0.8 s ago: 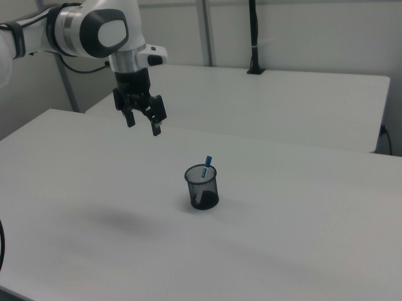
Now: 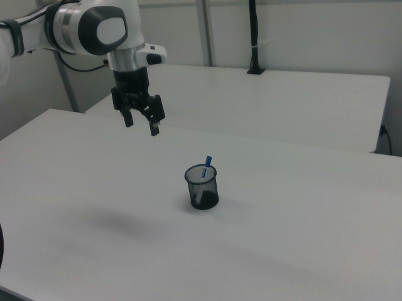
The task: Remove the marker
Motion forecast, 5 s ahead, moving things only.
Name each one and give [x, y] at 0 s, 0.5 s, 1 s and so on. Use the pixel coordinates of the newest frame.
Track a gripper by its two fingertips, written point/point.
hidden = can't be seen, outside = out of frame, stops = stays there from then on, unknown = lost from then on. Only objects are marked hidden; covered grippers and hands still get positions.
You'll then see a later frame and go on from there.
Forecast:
blue and white marker: [203, 180] [203, 180] [203, 180] [203, 180] [203, 180] [203, 180] [203, 180] [202, 179] [171, 179] [140, 178] [119, 182]
gripper: [156, 134]/[132, 126] [162, 136]/[138, 128] [204, 142]/[178, 135] [220, 157]/[200, 150] [220, 160]/[207, 156] [214, 160]/[207, 159] [213, 162]/[206, 160] [212, 163]/[208, 161] [208, 106]/[203, 104] [155, 122]/[151, 120] [132, 172]/[128, 170]

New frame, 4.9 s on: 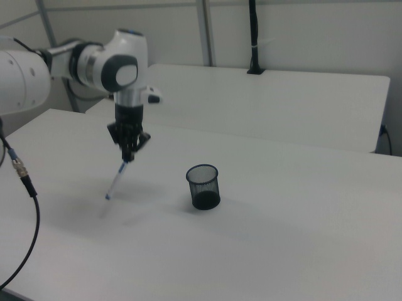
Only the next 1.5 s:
blue and white marker: [117, 177] [123, 194] [127, 208] [128, 208]
gripper: [131, 158]/[126, 156] [137, 187]/[130, 185] [152, 176]/[128, 171] [161, 126]/[135, 120]

